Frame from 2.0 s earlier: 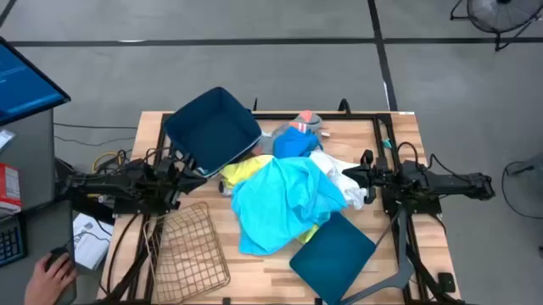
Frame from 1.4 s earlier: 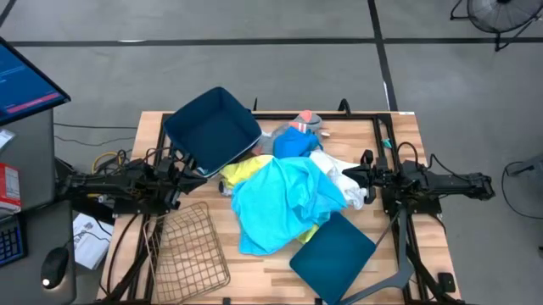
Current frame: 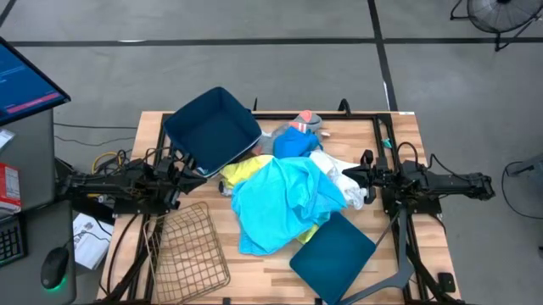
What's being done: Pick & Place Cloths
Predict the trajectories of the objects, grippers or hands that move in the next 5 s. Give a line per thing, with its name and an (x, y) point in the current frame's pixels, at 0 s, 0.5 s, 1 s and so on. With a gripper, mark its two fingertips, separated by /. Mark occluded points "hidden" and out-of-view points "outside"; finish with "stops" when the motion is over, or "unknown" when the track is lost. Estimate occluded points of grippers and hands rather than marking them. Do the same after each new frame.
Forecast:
robot's left gripper: (206, 181)/(206, 181) (206, 177)/(206, 177) (197, 165)/(196, 166) (186, 142)/(186, 142) (251, 156)/(249, 162) (285, 161)/(285, 178) (287, 157)/(291, 173) (287, 163)/(289, 172) (281, 149)/(281, 149) (275, 156)/(276, 164) (281, 161)/(284, 180)

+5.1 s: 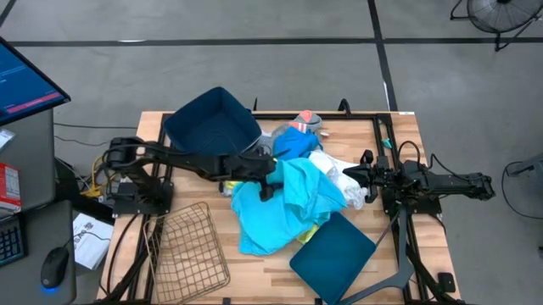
turquoise cloth: (283, 202) (283, 197) (224, 207) (162, 219) (171, 230) (180, 240) (185, 246) (183, 242) (189, 248) (193, 246) (194, 246)
robot's left gripper: (281, 166)/(285, 183) (281, 161)/(281, 161) (199, 124)/(199, 124) (164, 187)/(164, 187) (206, 222)/(206, 222) (175, 251)/(175, 251) (152, 239)/(152, 239) (158, 225)/(158, 225) (190, 239)/(190, 239) (208, 251)/(208, 251) (203, 251)/(206, 259)

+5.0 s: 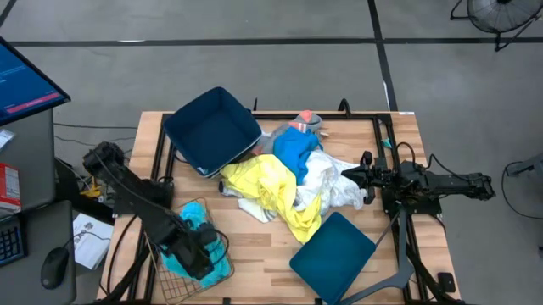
yellow cloth: (274, 191) (274, 191) (274, 191) (274, 191) (274, 191) (274, 191) (274, 191) (274, 191) (274, 191) (275, 192) (263, 178)
robot's left gripper: (204, 252)/(207, 259) (191, 237)/(194, 247) (195, 239)/(195, 239) (197, 253)/(197, 253) (193, 259)/(195, 262) (201, 217)/(198, 220) (218, 149)/(221, 163) (269, 150)/(275, 169) (278, 171)/(282, 188) (276, 177)/(278, 183) (271, 156)/(271, 156)

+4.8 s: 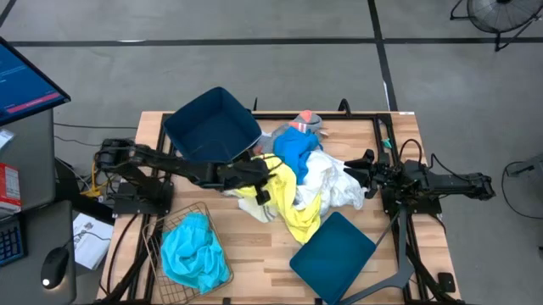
yellow cloth: (276, 192) (244, 156) (203, 120) (200, 106) (214, 112) (219, 123) (224, 132) (222, 136) (220, 139) stops
robot's left gripper: (276, 173)/(276, 173) (231, 112)/(231, 112) (168, 53)/(168, 53) (193, 49)/(193, 49) (190, 38)/(191, 38) (213, 69)/(213, 69) (216, 105)/(217, 105) (218, 128)/(218, 128) (206, 123)/(214, 127) (220, 111)/(222, 112) (241, 135)/(241, 135)

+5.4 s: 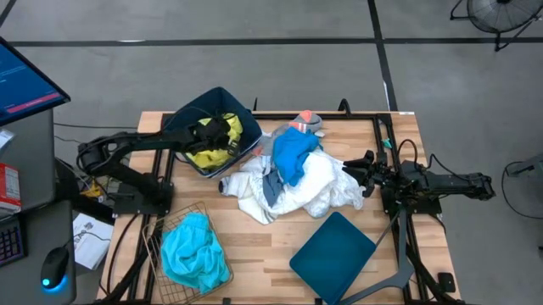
blue cloth: (294, 152) (294, 152) (294, 152) (294, 152) (294, 152) (294, 152) (294, 151) (262, 149) (206, 206) (198, 246) (196, 258)
robot's left gripper: (227, 136)/(227, 136) (226, 129)/(229, 131) (235, 111)/(241, 121) (272, 137)/(278, 149) (289, 150)/(294, 164) (287, 158)/(292, 171) (289, 159)/(289, 159) (252, 132)/(252, 132) (190, 194)/(190, 194) (195, 244)/(195, 244) (163, 255)/(163, 255)

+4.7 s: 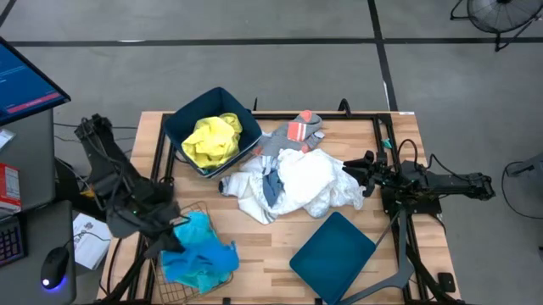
blue cloth: (199, 259) (194, 258) (189, 257) (190, 252) (193, 258) stops
robot's left gripper: (182, 252)/(182, 252) (159, 247)/(159, 247) (182, 235)/(182, 235) (191, 238)/(191, 238) (186, 241)/(192, 249) (178, 241)/(185, 250) (205, 198)/(204, 205) (245, 170)/(249, 182) (227, 162)/(223, 175) (203, 147)/(195, 160) (205, 147)/(199, 159)
robot's right gripper: (342, 167)/(342, 163) (342, 167)/(342, 163) (342, 167)/(342, 163) (342, 167)/(342, 163) (342, 167)/(342, 163) (342, 167)/(342, 163) (342, 167)/(342, 163) (344, 165)/(344, 161) (330, 155)/(333, 146) (324, 189)/(327, 170) (323, 180)/(324, 178)

